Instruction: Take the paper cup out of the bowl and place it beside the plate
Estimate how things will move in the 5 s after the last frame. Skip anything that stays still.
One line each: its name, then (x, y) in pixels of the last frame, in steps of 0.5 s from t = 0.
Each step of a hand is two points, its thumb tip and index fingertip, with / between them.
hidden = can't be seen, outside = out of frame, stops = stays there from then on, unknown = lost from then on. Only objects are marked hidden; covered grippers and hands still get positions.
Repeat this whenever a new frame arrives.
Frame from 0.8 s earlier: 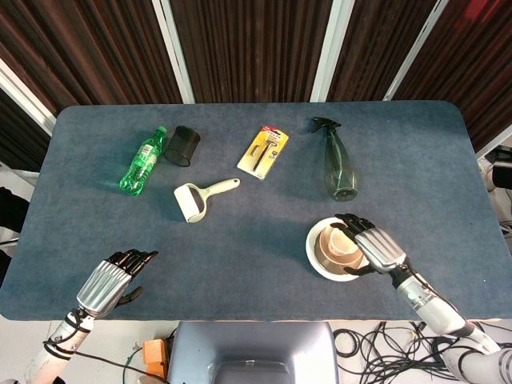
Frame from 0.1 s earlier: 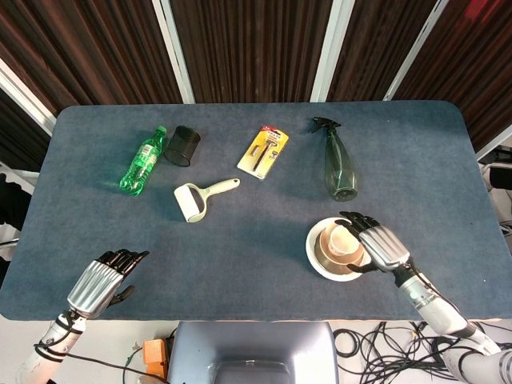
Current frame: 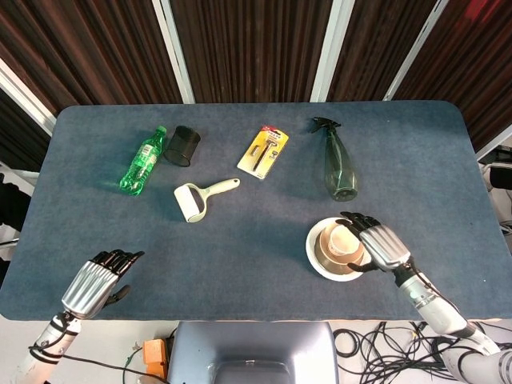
white paper cup: (342, 242) (343, 242) (344, 243) (347, 246) (351, 245) (387, 241) (412, 242) (410, 247) (408, 250) (405, 249) (403, 248)
left hand: (129, 286)/(144, 253) (80, 286)/(80, 246) (42, 287)/(31, 240) (42, 287)/(32, 240) (41, 287)/(31, 240) (38, 287)/(27, 240) (38, 286)/(26, 240) (38, 287)/(26, 240) (36, 286)/(24, 239) (33, 286)/(20, 239) (29, 286)/(15, 239)
right hand: (348, 265)/(336, 221) (347, 262)/(336, 223) (347, 259)/(338, 226) (348, 257)/(344, 232) (353, 256)/(350, 231) (387, 252)/(388, 228) (411, 252)/(414, 228) (408, 257)/(410, 233) (407, 261)/(408, 234) (406, 267)/(406, 226) (414, 274)/(416, 223)

